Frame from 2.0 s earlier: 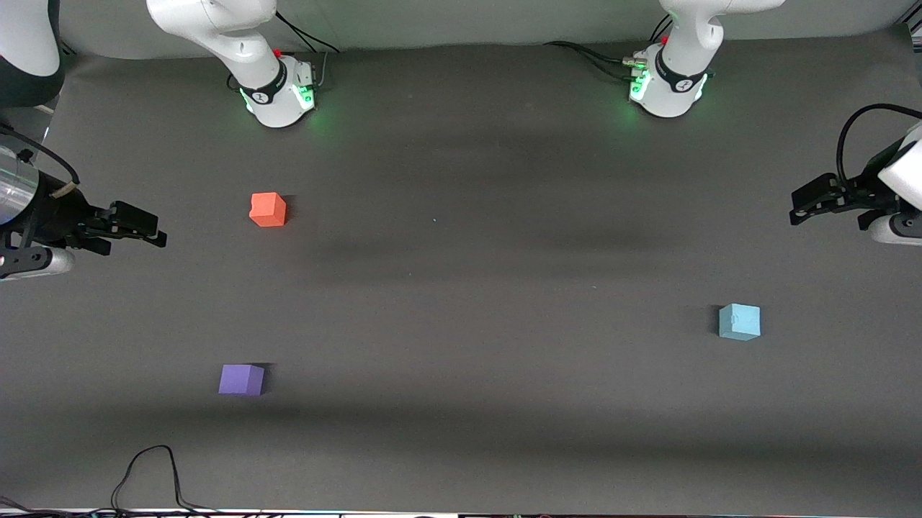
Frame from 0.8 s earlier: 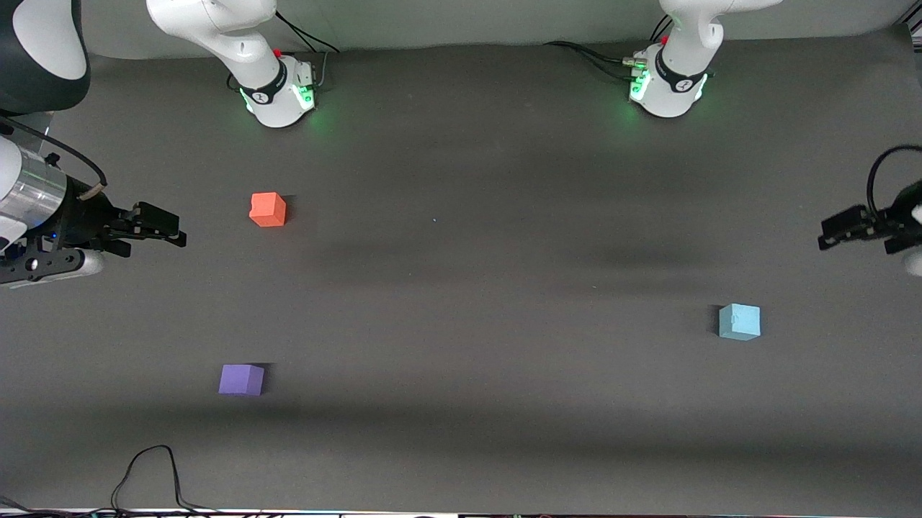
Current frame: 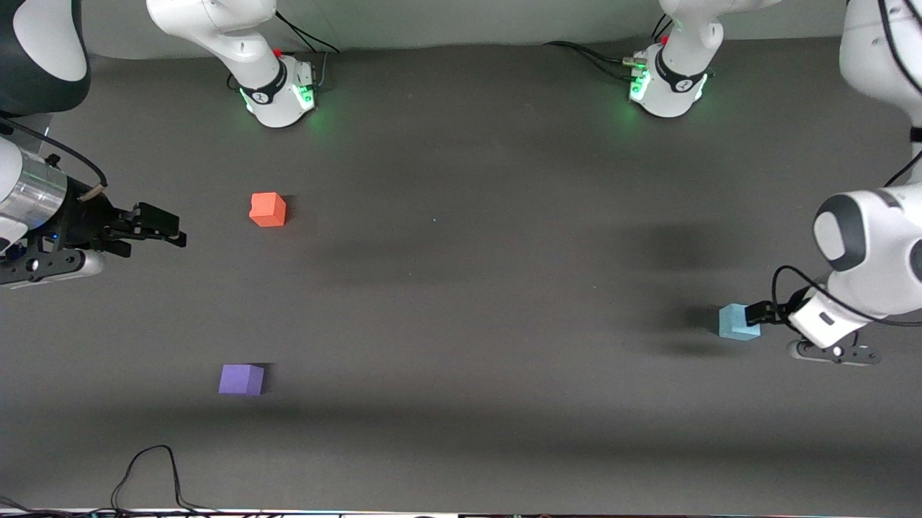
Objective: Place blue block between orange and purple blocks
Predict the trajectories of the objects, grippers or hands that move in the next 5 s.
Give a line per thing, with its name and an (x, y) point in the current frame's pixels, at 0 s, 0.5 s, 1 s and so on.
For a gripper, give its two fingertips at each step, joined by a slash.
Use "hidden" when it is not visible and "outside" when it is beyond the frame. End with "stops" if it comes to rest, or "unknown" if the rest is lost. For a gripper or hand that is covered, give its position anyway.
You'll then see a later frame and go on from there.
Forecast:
light blue block: (739, 321) (739, 321) (739, 321) (747, 323) (774, 318) hidden hidden hidden (439, 264) stops
robot's left gripper: (751, 322)/(797, 326) (730, 331)/(772, 336) (720, 323)/(760, 328) (726, 323)/(749, 326) (768, 323)/(795, 325) (709, 292)/(739, 291) (518, 247)/(545, 245) (427, 253)/(450, 251) (428, 268)/(449, 266) (424, 270)/(454, 267) (427, 266)/(468, 261)

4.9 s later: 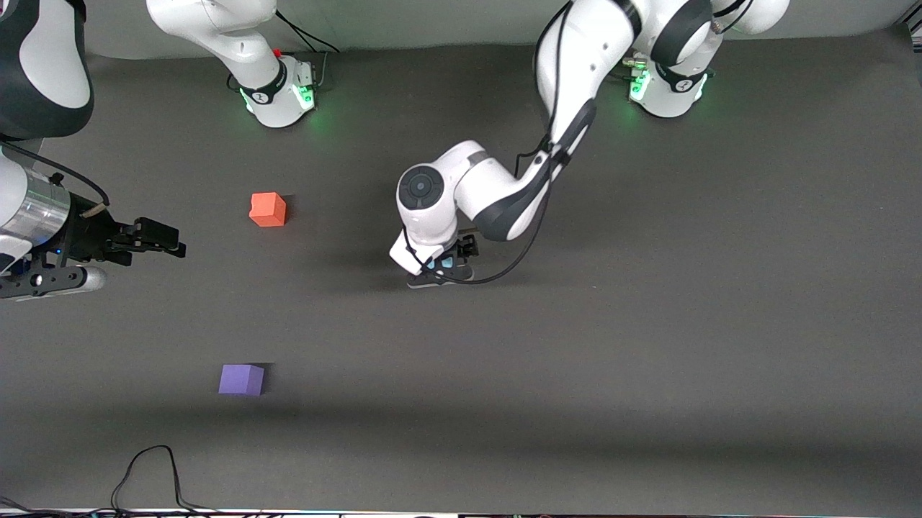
light blue block: (439, 266) (439, 266) (439, 266) (439, 266) (439, 266) (439, 266) (439, 266) (439, 266) (410, 260) (339, 263) (245, 277)
robot's left gripper: (424, 264)/(463, 259) (535, 299)/(584, 296) (725, 293)/(778, 291) (769, 258)/(830, 256) (778, 248)/(838, 245) (788, 230)/(850, 228) (783, 226)/(843, 223) stops
robot's right gripper: (133, 260)/(183, 252) (155, 257)/(203, 248) (317, 221)/(369, 219) (398, 227)/(448, 226) (407, 264)/(447, 263) (411, 266)/(449, 265) (424, 265)/(460, 264) (431, 269)/(453, 269) (406, 262)/(431, 262) (358, 256)/(387, 254) (185, 268)/(215, 264)

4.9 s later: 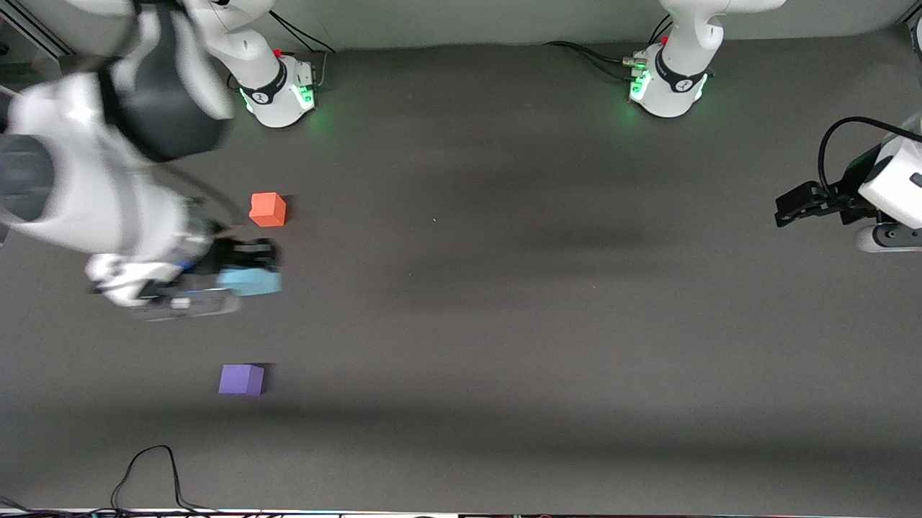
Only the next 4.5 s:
light blue block: (249, 275) (234, 281) (219, 287) (225, 291) (244, 293) (260, 295) stops
robot's right gripper: (245, 270)/(275, 266) (135, 262)/(163, 259) (185, 287)/(209, 285) (249, 288)/(270, 287) (254, 293)/(273, 291) (244, 296)/(278, 294) (244, 307)/(282, 300) (165, 303)/(210, 291) (137, 243)/(189, 234) (140, 218)/(193, 210)

